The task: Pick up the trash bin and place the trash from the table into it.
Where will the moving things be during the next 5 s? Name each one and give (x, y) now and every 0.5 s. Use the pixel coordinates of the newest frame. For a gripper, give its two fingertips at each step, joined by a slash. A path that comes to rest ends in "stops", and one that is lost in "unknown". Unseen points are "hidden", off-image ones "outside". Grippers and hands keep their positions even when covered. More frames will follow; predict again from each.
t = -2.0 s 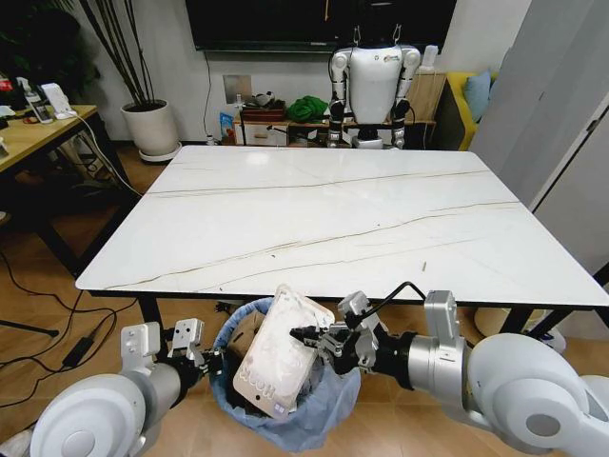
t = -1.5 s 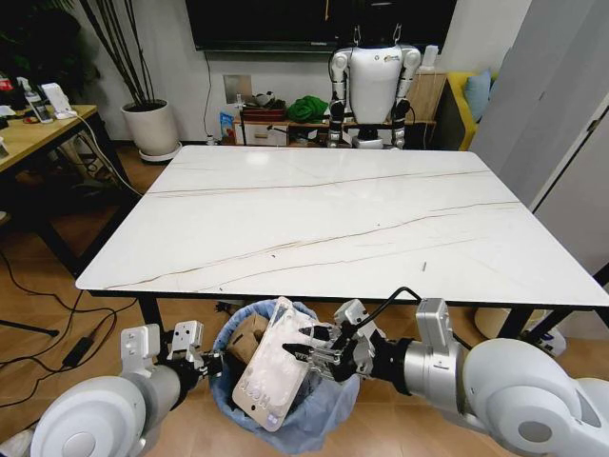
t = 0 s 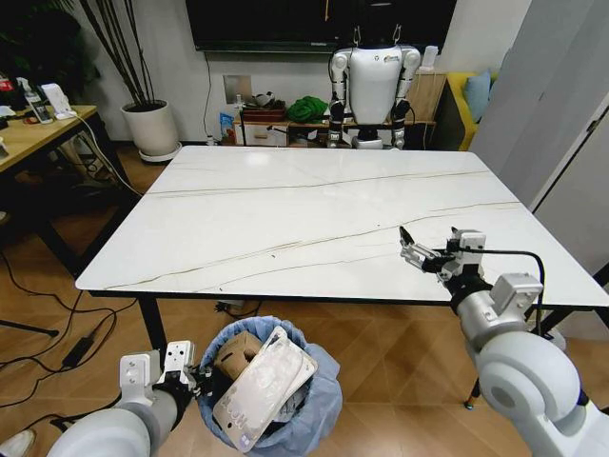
trash bin with blue liner: (268, 388) (268, 387) (266, 387) (266, 385) (267, 381) (265, 377) (262, 376) (259, 379) (257, 382) (260, 389) (258, 388)
white plastic tray: (265, 388) (263, 387) (262, 387) (262, 384) (263, 380) (261, 375) (259, 373) (256, 376) (254, 379) (257, 387) (255, 386)
robot's left gripper: (213, 365)/(213, 365) (209, 366)/(209, 366) (210, 366)/(210, 366) (209, 366)/(209, 366) (210, 360)/(210, 360) (208, 361)/(208, 361) (205, 355)/(206, 355) (203, 356)/(203, 356) (205, 355)/(205, 355) (208, 368)/(208, 368) (204, 370)/(204, 370)
robot's right gripper: (449, 230)/(405, 230) (457, 272)/(410, 269) (459, 286)/(412, 282) (450, 297)/(404, 293) (446, 301)/(401, 296) (445, 303)/(401, 298) (455, 303)/(409, 298) (455, 303)/(409, 299) (454, 305)/(409, 301) (452, 307)/(407, 304) (448, 310)/(404, 306)

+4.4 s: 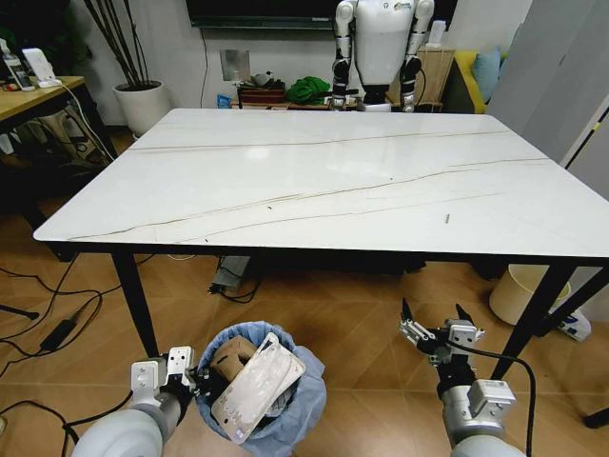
trash bin with blue liner: (260, 389) (258, 388) (257, 388) (257, 389) (255, 390) (255, 391) (255, 392) (254, 393) (246, 394) (237, 394) (237, 392)
white plastic tray: (257, 387) (255, 386) (253, 386) (253, 387) (252, 388) (252, 389) (251, 390) (250, 391) (243, 390) (235, 388) (235, 386)
robot's left gripper: (208, 367)/(209, 366) (205, 370)/(205, 370) (203, 369)/(204, 369) (203, 375)/(203, 375) (202, 375)/(202, 375) (202, 378)/(202, 378) (201, 380)/(202, 380) (201, 381)/(201, 381) (195, 386)/(195, 386) (186, 391)/(186, 391) (183, 391)/(183, 391)
robot's right gripper: (453, 307)/(408, 303) (448, 310)/(404, 306) (447, 310)/(403, 306) (444, 312)/(399, 308) (443, 313)/(398, 308) (442, 314)/(398, 310) (441, 314)/(397, 310) (442, 312)/(398, 309) (442, 312)/(398, 309) (445, 312)/(401, 308) (448, 311)/(403, 307)

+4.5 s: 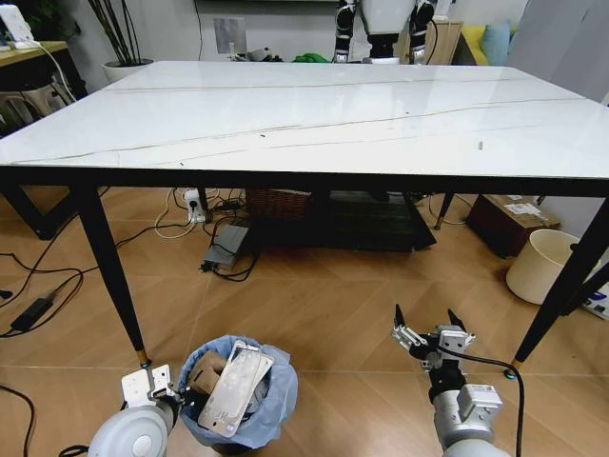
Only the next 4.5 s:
robot's left gripper: (186, 391)/(186, 391) (183, 391)/(183, 391) (188, 390)/(188, 390) (182, 393)/(188, 390) (170, 395)/(197, 383) (155, 388)/(195, 371) (145, 305)/(189, 310) (120, 313)/(168, 319) (131, 306)/(179, 310) (141, 309)/(189, 313)

